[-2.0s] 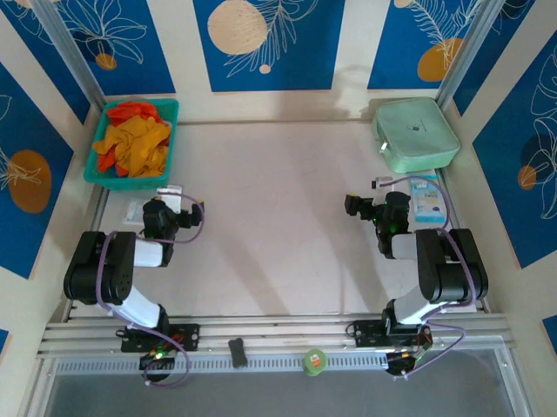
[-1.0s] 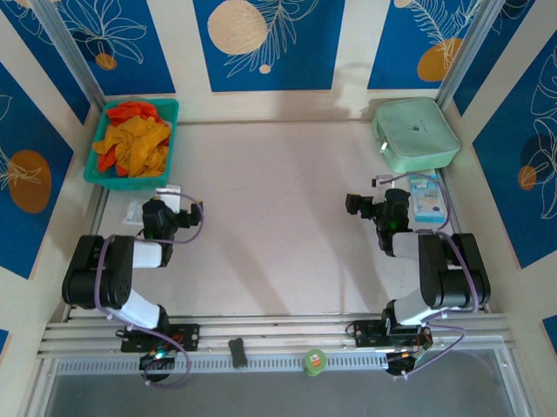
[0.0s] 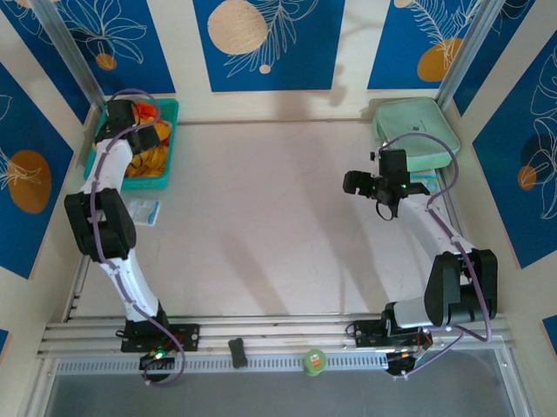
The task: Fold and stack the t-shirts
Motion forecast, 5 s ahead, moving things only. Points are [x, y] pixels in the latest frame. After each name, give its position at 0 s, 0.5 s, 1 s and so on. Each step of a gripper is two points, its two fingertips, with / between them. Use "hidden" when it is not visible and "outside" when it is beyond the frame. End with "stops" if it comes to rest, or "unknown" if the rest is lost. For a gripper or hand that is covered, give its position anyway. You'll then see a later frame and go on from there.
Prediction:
yellow t-shirt: [137, 145] [137, 145] [136, 145] [165, 130] [214, 172] [262, 214] [272, 220] [273, 218] [278, 208] [284, 227] [287, 237]
robot's left gripper: [128, 149]/[152, 140] [142, 154]/[155, 150] [147, 147]/[148, 147] [160, 106]/[161, 105] [256, 172]/[257, 172] [262, 193]/[291, 196] [236, 196]/[265, 195] [267, 193]/[268, 193] [232, 166]/[234, 166] [205, 225]/[228, 224] [207, 217]/[238, 215]
robot's right gripper: [351, 182]/[379, 186] [350, 187]/[374, 190] [351, 187]/[372, 189] [365, 177]/[386, 181] [378, 181]/[399, 189] [347, 197]/[368, 205] [289, 227]/[308, 233] [300, 230]/[300, 230] [342, 204]/[342, 204] [367, 226]/[367, 226] [353, 221]/[370, 227]

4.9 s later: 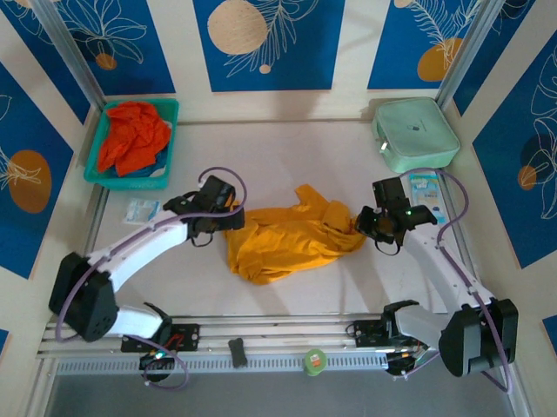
yellow t-shirt: [286, 237] [289, 238] [289, 239] [292, 237] [292, 236] [290, 237] [288, 238] [292, 234] [298, 230] [304, 225] [304, 225]
robot's left gripper: [204, 219]/[236, 217] [215, 221]/[237, 220] [221, 223]/[221, 223] [209, 216]/[210, 216] [203, 229]/[205, 229] [183, 245]/[215, 242] [172, 232]/[203, 227] [195, 221]/[224, 218] [199, 218]/[228, 217] [208, 223]/[231, 222] [241, 210]/[263, 214]
robot's right gripper: [362, 226]/[368, 229] [327, 221]/[354, 223] [322, 225]/[333, 224] [354, 202]/[354, 202] [379, 213]/[384, 214] [328, 193]/[349, 191] [296, 191]/[311, 187] [307, 191]/[307, 191] [330, 164]/[330, 164] [349, 165]/[349, 165] [350, 168]/[350, 168]

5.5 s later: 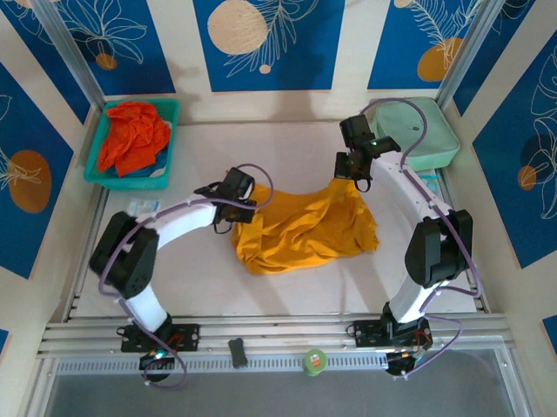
yellow t-shirt: [304, 226] [295, 230] [286, 234] [279, 238] [275, 239] stops
robot's left gripper: [245, 211]/[246, 212] [177, 263]/[199, 256] [192, 225]/[219, 219] [214, 212]/[231, 210] [196, 223]/[213, 222] [197, 221]/[214, 220] [197, 222]/[214, 220] [197, 224]/[215, 222] stops
robot's right gripper: [351, 171]/[351, 171] [351, 177]/[351, 177] [348, 179]/[348, 179] [343, 232]/[355, 234] [349, 201]/[364, 206] [335, 217]/[338, 217] [325, 234]/[325, 234] [341, 216]/[358, 221] [339, 206]/[351, 216] [332, 213]/[344, 222] [339, 213]/[339, 213]

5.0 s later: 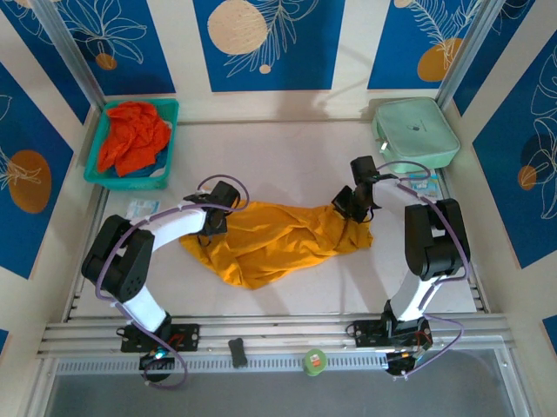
yellow t-shirt: [274, 240] [276, 236] [279, 233] [280, 231] [280, 231] [280, 231] [280, 230] [281, 226] [283, 222] [284, 218] [283, 213]
robot's left gripper: [196, 226]/[214, 225] [196, 226]/[214, 225] [200, 217]/[217, 218] [193, 196]/[216, 197] [199, 209]/[217, 210] [204, 220]/[220, 221] [208, 225]/[223, 226] [210, 226]/[224, 227] [206, 208]/[230, 211] [212, 193]/[217, 193] [216, 188]/[219, 188]
robot's right gripper: [339, 213]/[339, 213] [346, 171]/[346, 171] [338, 166]/[341, 173] [324, 135]/[337, 139] [323, 176]/[323, 176] [323, 178]/[323, 178] [320, 169]/[320, 169] [334, 148]/[334, 148] [330, 145]/[331, 145] [339, 165]/[339, 165] [337, 173]/[337, 173]

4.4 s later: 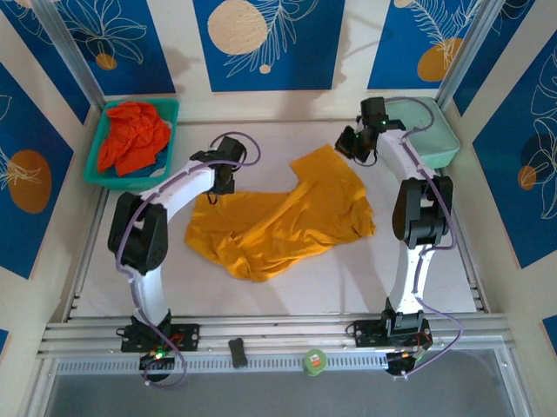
yellow t-shirt: [284, 218] [284, 217] [280, 197] [280, 196] [279, 195] [279, 195] [279, 196] [278, 196] [278, 197] [271, 201] [265, 205]
robot's left gripper: [210, 186]/[216, 187] [217, 191]/[221, 191] [204, 167]/[208, 168] [196, 155]/[214, 155] [213, 189]/[228, 188] [219, 200]/[234, 198] [223, 201]/[230, 200] [223, 204]/[223, 204] [213, 211]/[214, 211] [181, 264]/[182, 263] [187, 243]/[216, 239]
robot's right gripper: [339, 151]/[339, 151] [337, 180]/[337, 180] [339, 158]/[339, 158] [344, 157]/[352, 161] [348, 198]/[354, 200] [346, 203]/[351, 205] [348, 203]/[352, 205] [351, 203]/[352, 204] [351, 206]/[351, 206] [348, 207]/[348, 207] [350, 222]/[362, 227]

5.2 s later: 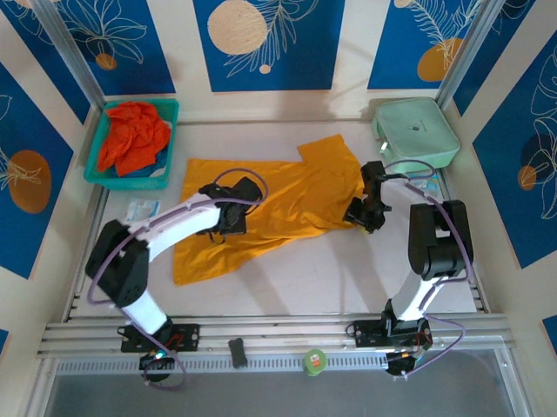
yellow t-shirt: [265, 205] [265, 205] [257, 202] [257, 203] [257, 203] [257, 203] [254, 201] stops
robot's left gripper: [205, 226]/[232, 225] [212, 225]/[234, 226] [204, 225]/[226, 227] [195, 221]/[217, 225] [217, 208]/[240, 216] [290, 210]/[305, 223] [289, 195]/[290, 195] [262, 172]/[264, 174] [254, 174]/[271, 181] [241, 179]/[265, 187] [221, 195]/[246, 201]
robot's right gripper: [349, 223]/[361, 229] [356, 221]/[356, 221] [344, 165]/[344, 165] [315, 164]/[323, 168] [329, 173]/[339, 178] [344, 207]/[352, 212] [344, 215]/[352, 219] [331, 202]/[339, 207] [299, 204]/[313, 210] [294, 207]/[299, 209] [299, 209]/[299, 209]

